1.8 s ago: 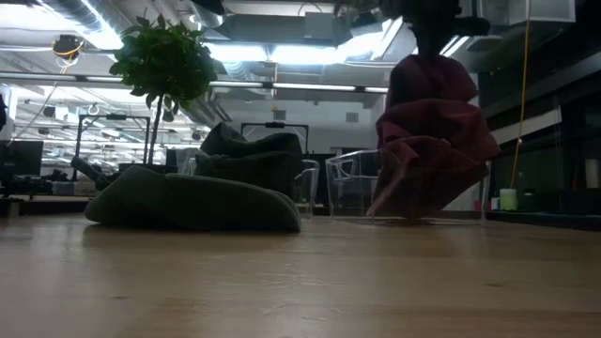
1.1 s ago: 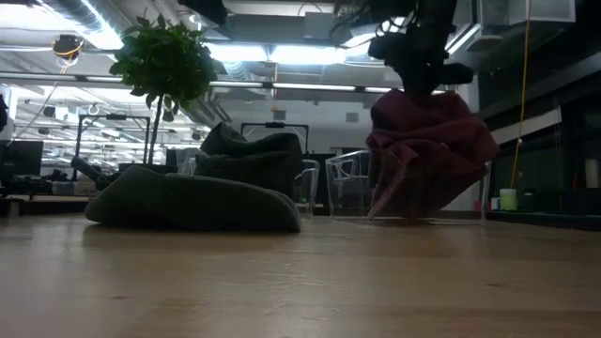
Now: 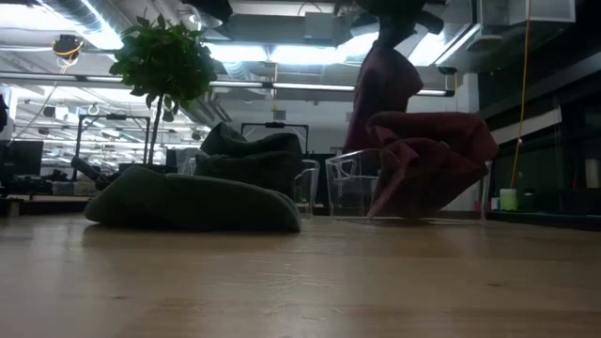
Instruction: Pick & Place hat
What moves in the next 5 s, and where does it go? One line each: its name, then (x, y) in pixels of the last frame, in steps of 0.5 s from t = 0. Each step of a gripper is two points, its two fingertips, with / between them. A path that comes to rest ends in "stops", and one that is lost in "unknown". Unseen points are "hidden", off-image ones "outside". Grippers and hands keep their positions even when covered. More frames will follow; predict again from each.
maroon cloth hat: (381, 105) (395, 108) (409, 111) (413, 122) (407, 137) (412, 138) (414, 137) (408, 135) (408, 142) (411, 155) (409, 158)
robot's right gripper: (380, 57)/(381, 57) (380, 52)/(381, 52) (398, 62)/(399, 62) (408, 83)/(409, 83) (402, 97)/(403, 97) (412, 99)/(415, 100) (420, 101)/(431, 103) (375, 45)/(386, 52) (384, 111)/(384, 111) (438, 140)/(438, 140) (426, 179)/(426, 179)

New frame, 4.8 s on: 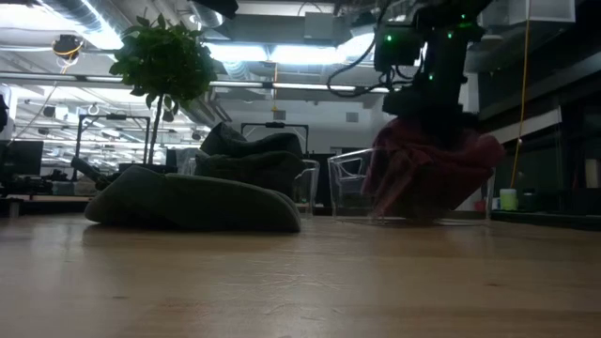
dark green cap: (191, 201) (191, 201) (191, 201) (191, 201) (191, 201) (191, 201) (191, 201) (191, 201) (171, 134) (146, 51) (168, 30)
robot's left gripper: (242, 22)/(245, 15) (242, 22)/(245, 15) (241, 23)/(243, 16) (214, 33)/(209, 21) (202, 17)/outside outside outside outside outside outside outside
robot's right gripper: (428, 167)/(429, 167) (416, 158)/(417, 159) (397, 83)/(400, 84) (331, 6)/(336, 21) (300, 19)/(302, 38) (286, 89)/(288, 107) (237, 124)/(248, 144) (242, 209)/(251, 203) (259, 189)/(259, 189) outside outside

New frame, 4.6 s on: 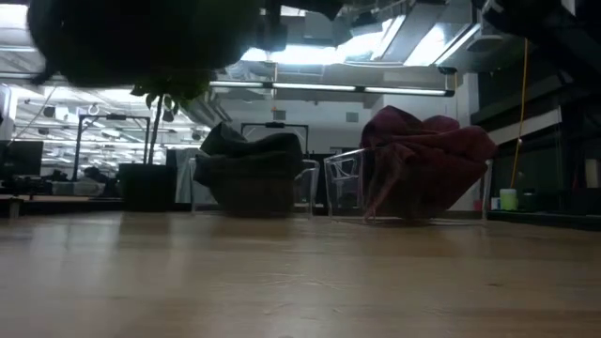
dark green cap: (141, 34) (174, 28) (208, 23) (236, 18) (240, 14) (244, 9) hidden hidden hidden (238, 17) (250, 27)
robot's right gripper: outside outside outside outside outside outside outside outside outside outside/(313, 1) outside

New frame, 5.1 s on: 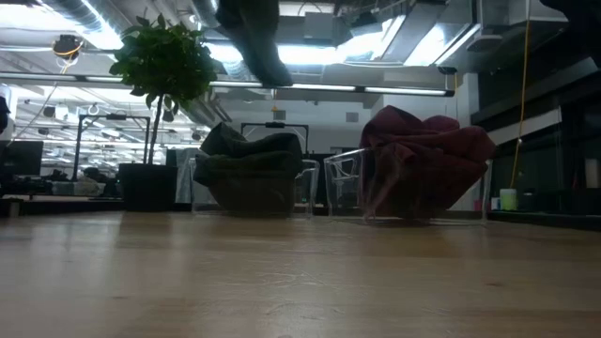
dark green cap: (254, 30) (256, 32) (265, 30) (290, 27) (293, 22) (293, 20) (292, 17) (290, 17) (281, 17) (257, 43) (261, 60)
robot's left gripper: outside outside outside outside outside outside outside outside outside outside (264, 14)/(264, 14)
robot's right gripper: outside outside/(276, 9) outside outside outside outside outside outside outside (342, 3)/(342, 20) (352, 22)/(352, 33)

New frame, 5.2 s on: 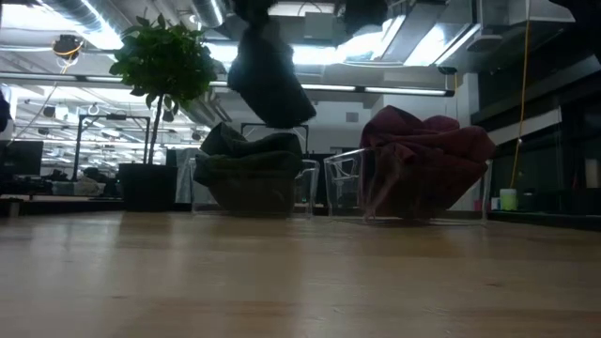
dark green cap: (269, 78) (248, 105) (251, 119) (252, 129) (253, 137) (254, 139) (254, 140) (255, 134) (256, 131) stops
robot's left gripper: (275, 38)/(276, 38) (263, 74)/(263, 75) (265, 95)/(266, 96) (265, 110)/(266, 110) (253, 133)/(253, 133) (261, 133)/(262, 134) (257, 138)/(260, 136) (256, 126)/(261, 122) (254, 37)/(257, 23) outside outside
robot's right gripper: (352, 26)/(353, 36) (351, 26)/(352, 36) (339, 21)/(340, 31) (337, 32)/(338, 42) (336, 36)/(338, 45) (337, 36)/(338, 45) (344, 28)/(343, 37) (368, 8)/(365, 18) outside outside outside

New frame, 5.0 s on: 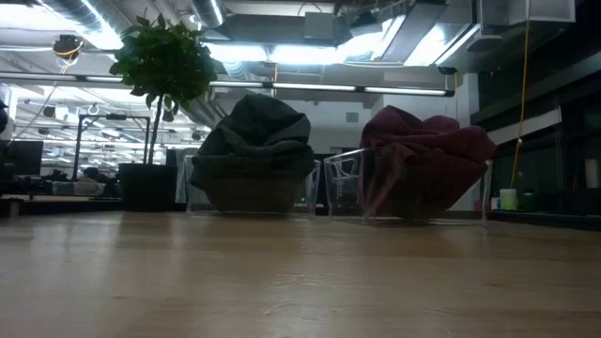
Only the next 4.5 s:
robot's left gripper: outside outside outside outside outside (205, 1)/outside (204, 54)/(200, 27) (194, 80)/(189, 55) (185, 99)/(178, 75) (181, 107)/(171, 84)
robot's right gripper: outside outside outside outside/(463, 15) (485, 17)/(474, 30) (477, 62)/(466, 74) (476, 73)/(466, 88) (476, 74)/(467, 90) (475, 78)/(467, 96) (474, 80)/(466, 96)

